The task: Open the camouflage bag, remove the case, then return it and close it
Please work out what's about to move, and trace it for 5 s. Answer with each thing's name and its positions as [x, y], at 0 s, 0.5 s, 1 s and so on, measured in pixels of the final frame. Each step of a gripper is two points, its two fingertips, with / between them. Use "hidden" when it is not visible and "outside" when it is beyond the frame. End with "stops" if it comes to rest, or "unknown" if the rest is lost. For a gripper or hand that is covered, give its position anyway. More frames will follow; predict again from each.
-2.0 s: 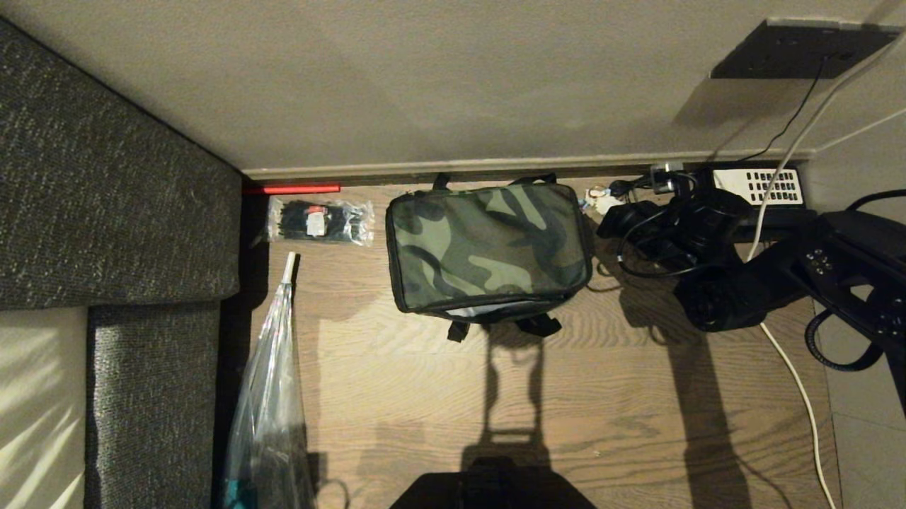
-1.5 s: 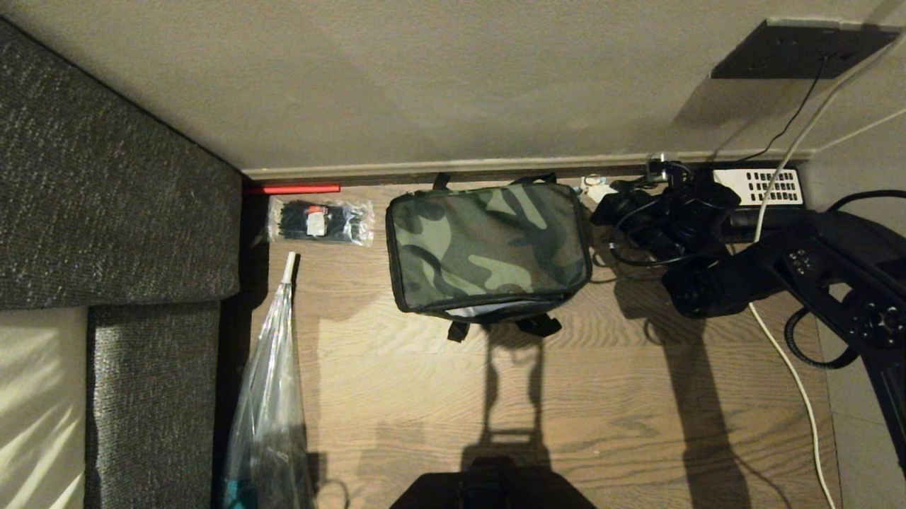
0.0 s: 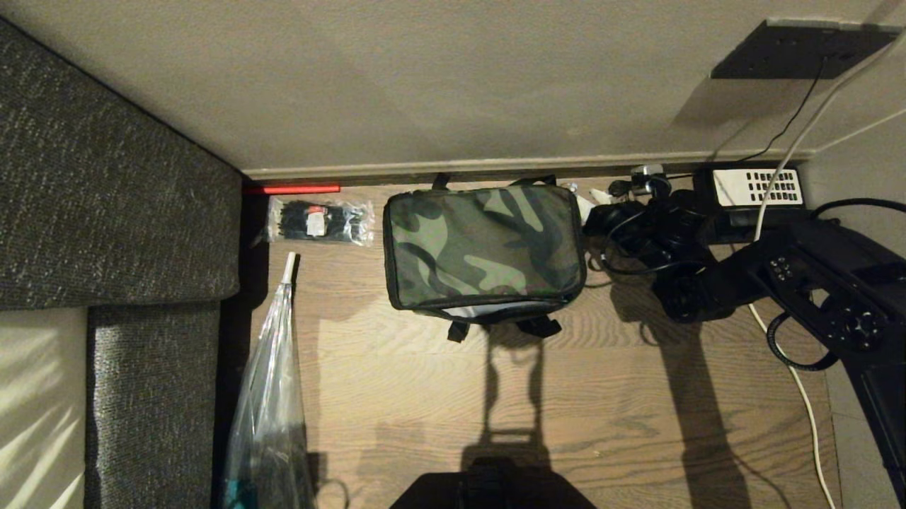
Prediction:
robot's right gripper: [564, 197]/[587, 193] [593, 223]/[619, 227] [567, 237]/[593, 261] [547, 240]/[574, 269] [553, 222]/[577, 263] [559, 183]/[575, 237] [565, 155]/[577, 214] [571, 134]/[583, 192] [553, 203]/[583, 238] [529, 239]/[562, 272] [525, 222]/[553, 266]

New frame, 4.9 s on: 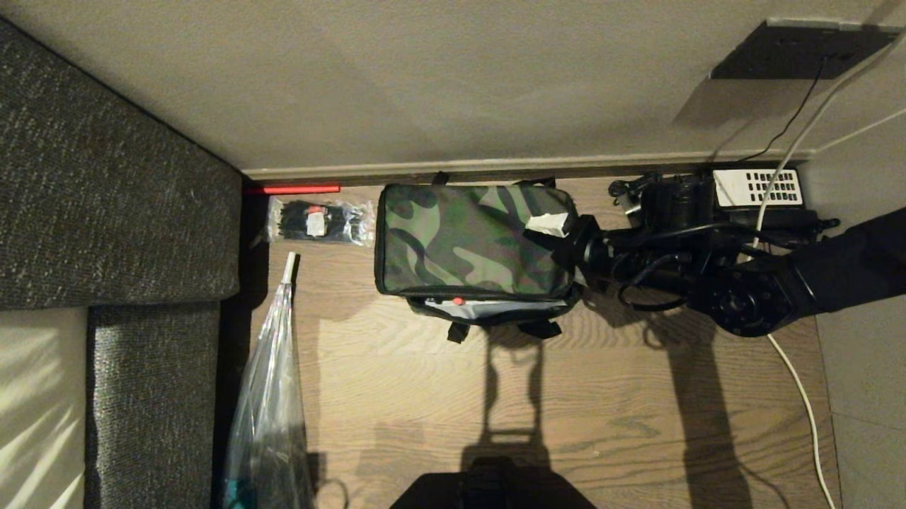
camouflage bag: [480, 249] [479, 246] [488, 228] [488, 233] [488, 238] [488, 243] stops
robot's right gripper: [523, 228]/[553, 269] [536, 162]/[551, 223] [575, 96]/[576, 168] [590, 76]/[587, 147] [591, 110]/[595, 171] [598, 127]/[598, 150] [577, 258]/[578, 258] [563, 282]/[582, 285] [540, 286]/[571, 291] [518, 249]/[551, 271] [529, 175]/[547, 225]

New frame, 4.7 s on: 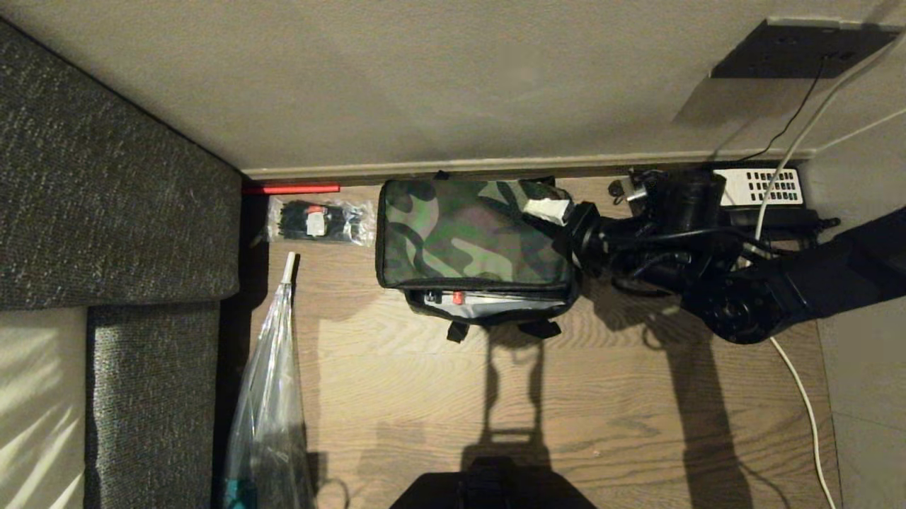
camouflage bag: [478, 247] [488, 244] [490, 238] [487, 214] [486, 204] stops
robot's right gripper: [521, 210]/[547, 246] [549, 139]/[559, 196] [581, 91]/[581, 153] [589, 69]/[587, 135] [587, 73]/[591, 133] [576, 157]/[584, 209] [593, 270]/[610, 300] [728, 429]/[745, 417] outside outside outside

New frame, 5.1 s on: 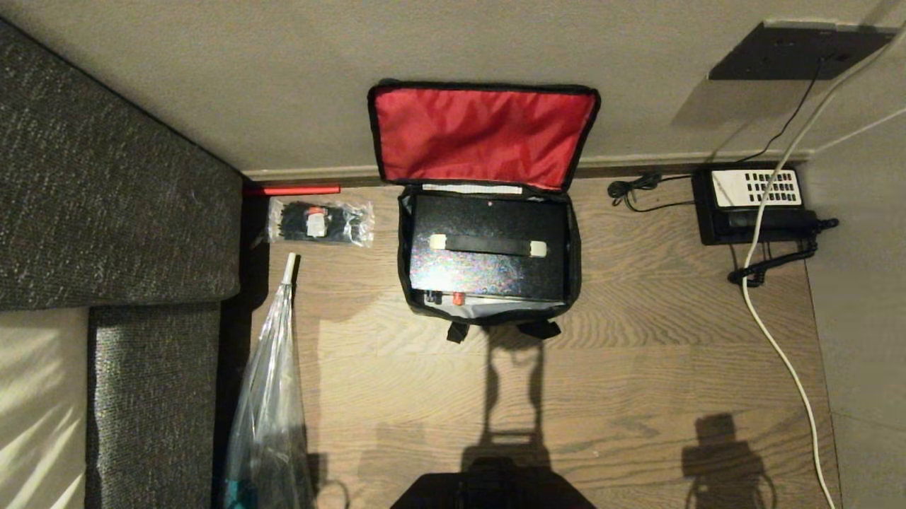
camouflage bag: [486, 204] [486, 204] [486, 204] [486, 204] [485, 206] [484, 223] [482, 231] [480, 221] [480, 213] stops

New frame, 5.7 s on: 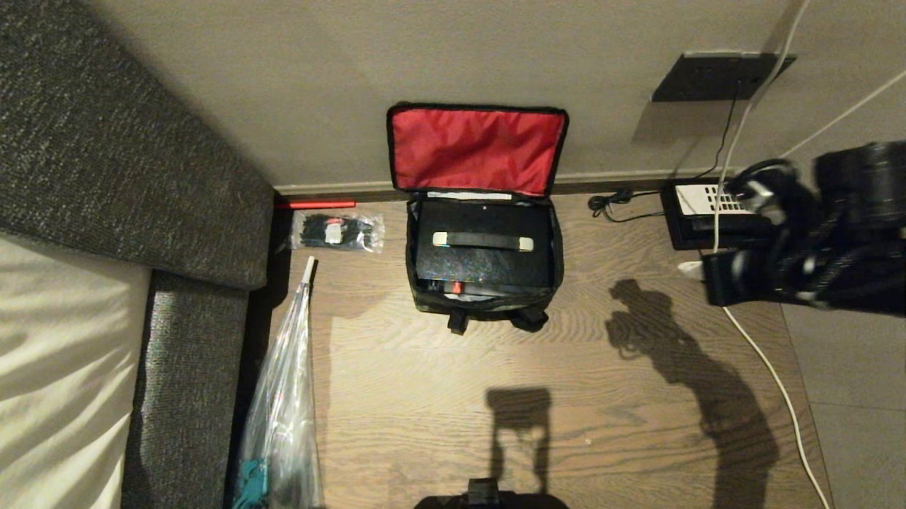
camouflage bag: [480, 213] [480, 213] [480, 213] [480, 213] [481, 216] [481, 224] [481, 232] [482, 229] [483, 219] [483, 220] [483, 229]
robot's right gripper: [677, 271]/[678, 270] [513, 283]/[525, 275] [499, 311]/[532, 283] [503, 324]/[541, 283] [503, 313]/[546, 270] [504, 314]/[549, 270] [504, 312]/[549, 267] [502, 311]/[548, 266] [499, 306]/[545, 262] [496, 297]/[542, 253] [496, 296]/[541, 251]

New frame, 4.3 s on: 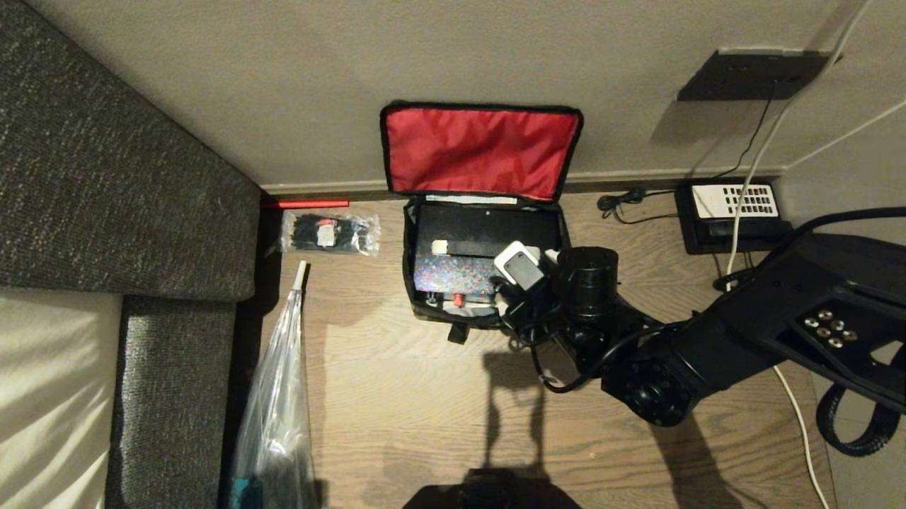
robot's right gripper: [496, 300]/[542, 256] [496, 296]/[542, 252] [508, 293]/[549, 247] [515, 275]/[550, 225] [483, 291]/[508, 240] [480, 302]/[504, 252] [491, 276]/[512, 231] [497, 282]/[515, 240] [497, 266]/[518, 228] [500, 257]/[523, 222] [502, 261]/[517, 236]

